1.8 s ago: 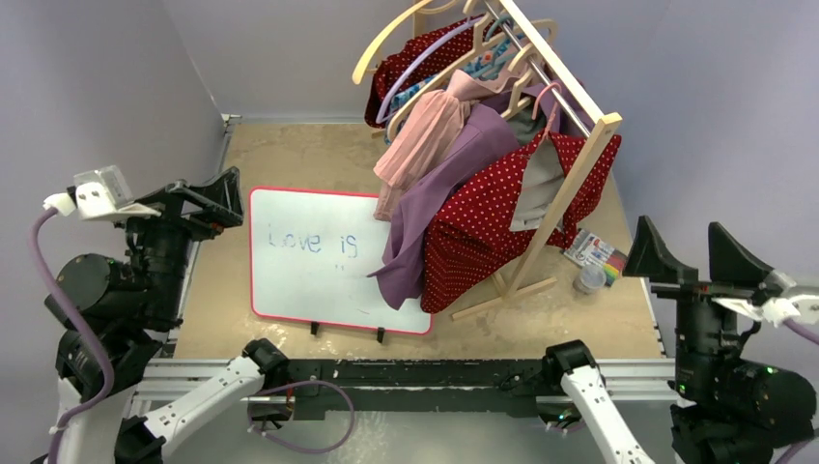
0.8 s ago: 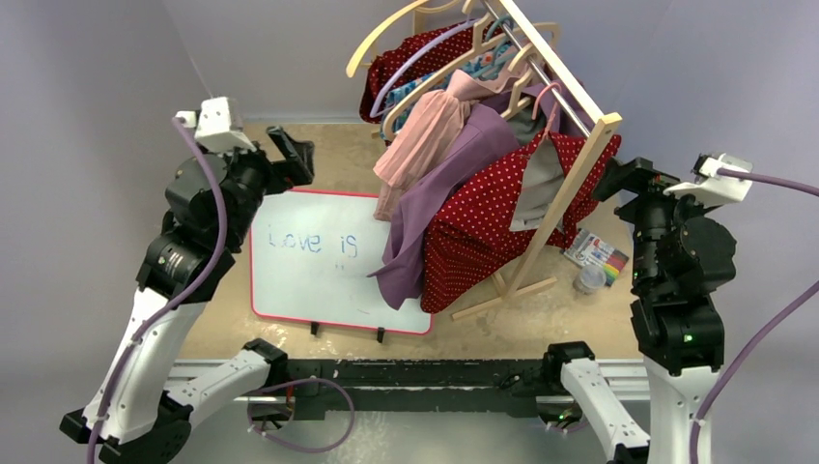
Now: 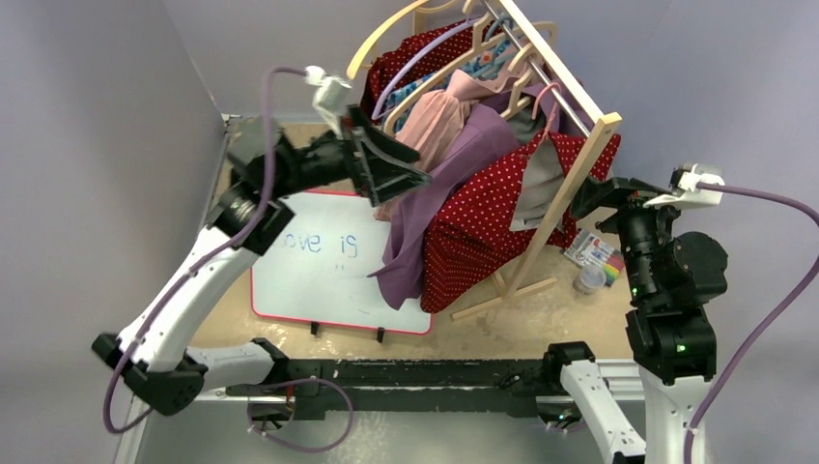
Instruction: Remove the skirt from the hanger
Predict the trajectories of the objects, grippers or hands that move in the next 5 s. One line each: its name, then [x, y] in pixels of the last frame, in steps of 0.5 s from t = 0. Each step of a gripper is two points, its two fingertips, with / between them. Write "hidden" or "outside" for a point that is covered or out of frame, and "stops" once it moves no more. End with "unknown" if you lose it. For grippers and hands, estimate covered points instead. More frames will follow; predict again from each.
red polka-dot skirt with grey lining: [509, 214] [513, 213] [513, 213] [511, 213] [511, 213] [511, 213] [513, 210] [525, 201] [526, 199] [514, 204] [501, 203]
pink wire hanger: [535, 168] [537, 167] [537, 167] [535, 167] [535, 167] [535, 167] [538, 162] [551, 148] [555, 144] [549, 147] [545, 139]
robot's left gripper: [423, 156]/[432, 176] [453, 174]/[469, 190] [474, 186]/[490, 201] [459, 184]/[481, 201] [461, 207]/[476, 218] [471, 213]/[475, 215] [477, 214]/[477, 214] [493, 201]/[493, 201] [509, 195]/[509, 196] [489, 196]/[489, 197] [489, 174]/[489, 174]
robot's right gripper: [581, 170]/[629, 177] [587, 176]/[638, 182] [591, 180]/[642, 186] [593, 183]/[645, 189] stops

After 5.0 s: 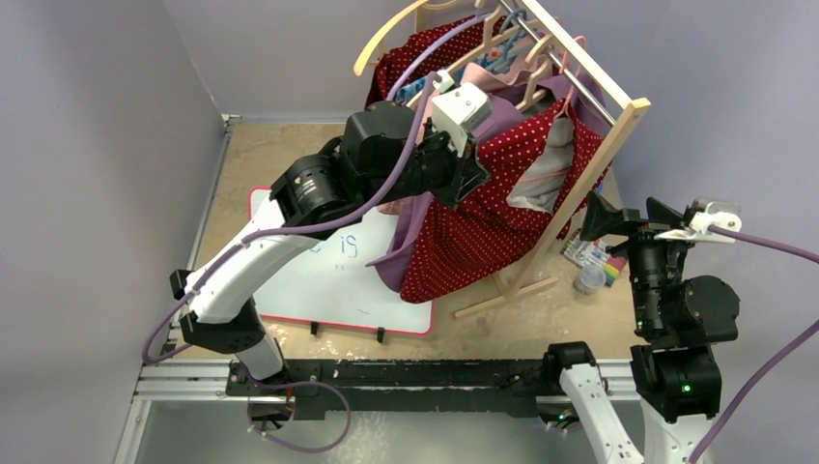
red polka-dot skirt with grey lining: [500, 203] [495, 200] [493, 212] [488, 229] [479, 238] [477, 236] [481, 237] [479, 236] [473, 237] stops
pink wire hanger: [545, 138] [539, 124] [539, 148] [534, 180] [520, 193] [513, 192] [514, 195] [513, 197] [507, 197] stops
wooden clothes rack: [523, 146] [514, 152] stops
robot's left gripper: [491, 173]/[491, 173] [486, 158]/[486, 158] [490, 143]/[490, 143] [497, 204]/[497, 204] [472, 203]/[472, 203] [463, 204]/[463, 204] [466, 208]/[466, 208] [466, 213]/[466, 213] [451, 206]/[460, 211] [430, 195]/[464, 211] [479, 151]/[515, 174]
robot's right gripper: [595, 189]/[646, 195] [595, 189]/[646, 195] [595, 189]/[646, 195] [608, 180]/[656, 198] [560, 156]/[600, 169] [553, 162]/[586, 169] [540, 181]/[572, 173] [525, 180]/[535, 170] [523, 178]/[524, 178] stops

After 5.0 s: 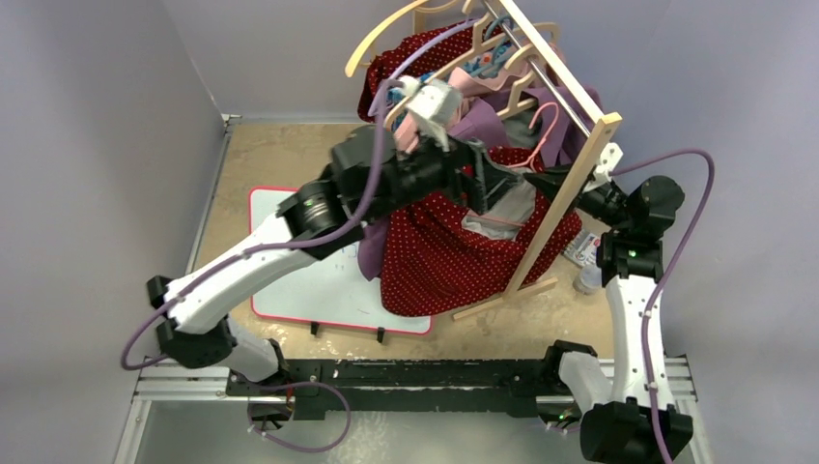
red polka-dot skirt with grey lining: [471, 235] [473, 236] [476, 237] [477, 238] [478, 241] stops
robot's left gripper: [487, 154]/[522, 176] [507, 146]/[542, 165] [524, 144]/[542, 151] [532, 142]/[546, 148] [548, 152]/[549, 152] [543, 154]/[543, 154] [536, 152]/[536, 152] [536, 148]/[536, 148] [536, 148]/[537, 148] [536, 153]/[536, 153] [519, 157]/[520, 157]
robot's right gripper: [528, 172]/[528, 171] [522, 173]/[522, 173] [523, 175]/[523, 175] [523, 180]/[524, 180] [524, 182]/[524, 182] [537, 180]/[565, 163] [545, 181]/[574, 177] [526, 183]/[550, 173] [533, 178]/[545, 173] [547, 167]/[547, 167] [561, 163]/[561, 163]

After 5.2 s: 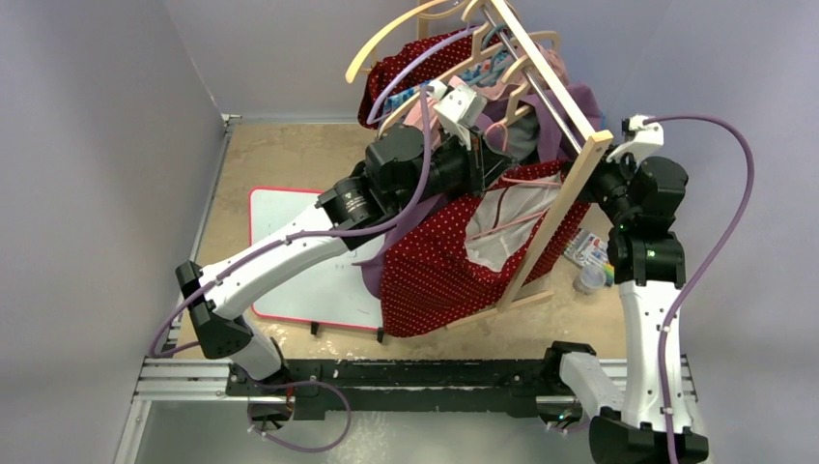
red polka-dot skirt with grey lining: [477, 246] [472, 247] [466, 245] [465, 246] [468, 255] [471, 267] [474, 275] [485, 274] [520, 246] [601, 199] [635, 153]
pink wire hanger: [494, 206] [488, 208] [481, 206] [479, 204] [497, 185] [521, 160] [516, 153] [485, 170] [423, 204] [382, 219] [372, 229]
robot's left gripper: [514, 157]/[514, 157] [499, 154]/[499, 154] [487, 148]/[487, 148] [491, 156]/[491, 156] [488, 126]/[488, 126] [505, 114]/[505, 114] [498, 86]/[498, 86] [473, 112]/[473, 112] [425, 151]/[425, 151] [384, 163]/[384, 163] [369, 169]/[369, 169]
robot's right gripper: [570, 164]/[570, 164] [590, 169]/[590, 169] [602, 171]/[602, 171] [587, 161]/[587, 161] [557, 160]/[557, 160] [551, 159]/[551, 159] [538, 165]/[538, 165] [560, 164]/[560, 164] [613, 125]/[613, 125] [697, 61]/[697, 61] outside

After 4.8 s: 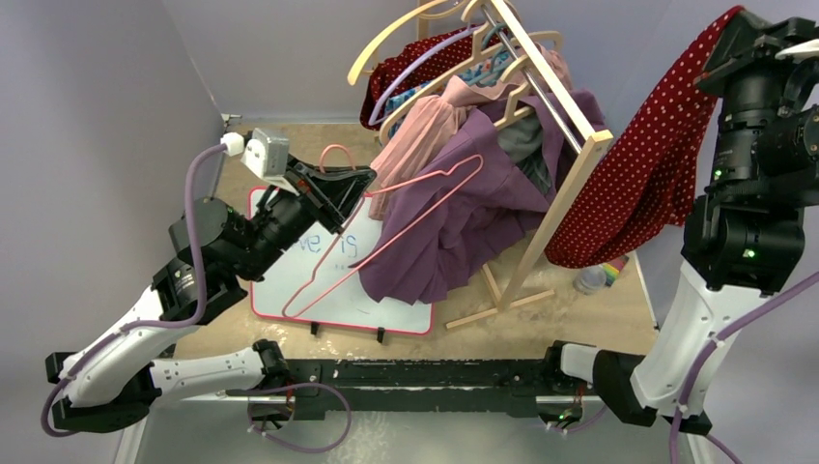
red polka-dot skirt with grey lining: [642, 170] [623, 126] [602, 109] [576, 109] [563, 109] hidden hidden hidden hidden hidden hidden
pink wire hanger: [372, 227] [371, 233] [371, 232] [371, 235] [370, 237] [373, 242] [373, 250] [368, 255] [364, 259] [367, 264] [384, 262]
robot's left gripper: [373, 168]/[373, 168] [373, 175]/[373, 175] [373, 173]/[374, 173] [376, 174]/[377, 174] [372, 176]/[372, 176] [380, 179]/[380, 179] [382, 187]/[382, 187] [377, 193]/[377, 193] [367, 198]/[367, 198] [377, 205]/[377, 205] [402, 210]/[402, 210]
robot's right gripper: [743, 9]/[743, 9] outside outside [579, 21]/[579, 21] outside [583, 80]/[583, 80] [566, 122]/[566, 122] [549, 137]/[565, 141] [567, 110]/[600, 120] [595, 174]/[626, 193] [580, 173]/[616, 181]

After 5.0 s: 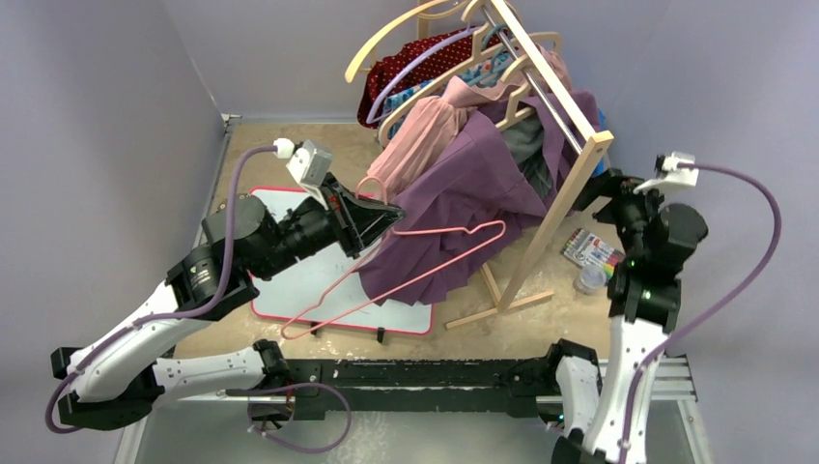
pink wire hanger: [385, 261] [404, 244] [422, 227] [439, 211] [448, 211] [458, 211] [467, 211] [472, 214] [478, 216] [478, 224] [476, 224]
robot's left gripper: [404, 209]/[404, 209] [430, 190]/[430, 190] [448, 173]/[448, 173] [446, 152]/[447, 152] [457, 156]/[457, 156] [475, 161]/[475, 161] [485, 155]/[485, 155] [491, 159]/[491, 159] [492, 163]/[493, 164] [456, 146]/[481, 172] [405, 149]/[434, 175]
robot's right gripper: [578, 174]/[615, 181] [538, 203]/[562, 197] [540, 200]/[552, 204] [566, 188]/[582, 195] [581, 195]/[606, 208] [557, 192]/[568, 199] [561, 191]/[569, 197] [564, 185]/[569, 191] [571, 180]/[571, 180] stops

